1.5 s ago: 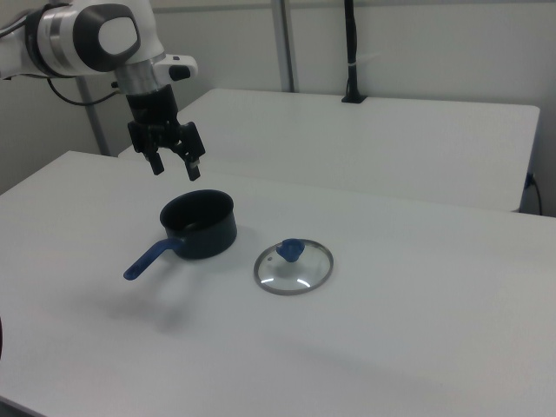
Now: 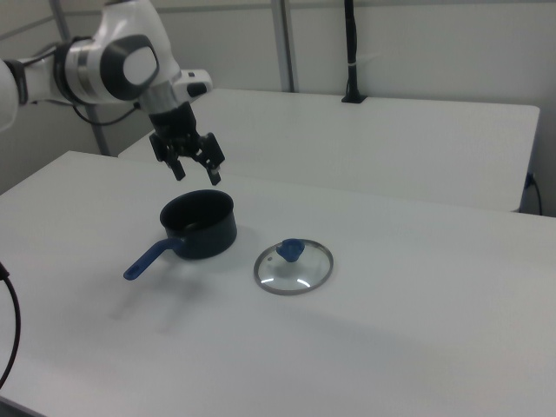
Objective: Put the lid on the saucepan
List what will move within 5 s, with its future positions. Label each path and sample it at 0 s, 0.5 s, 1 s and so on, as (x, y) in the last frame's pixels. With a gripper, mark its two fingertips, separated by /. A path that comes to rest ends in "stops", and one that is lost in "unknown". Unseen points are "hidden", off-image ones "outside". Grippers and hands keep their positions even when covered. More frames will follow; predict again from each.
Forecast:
glass lid with blue knob: (294, 266) (294, 266) (294, 266) (294, 266) (294, 264) (285, 244) (222, 211) (194, 200) (193, 204) stops
robot gripper: (181, 179)/(215, 184) (218, 201)/(254, 207) (256, 224)/(292, 230) (274, 240)/(306, 247) (277, 248)/(303, 256) (270, 230)/(291, 237) (208, 198)/(229, 203) (179, 188)/(199, 193) (177, 187)/(201, 191) (178, 179)/(207, 185) (178, 171)/(213, 178)

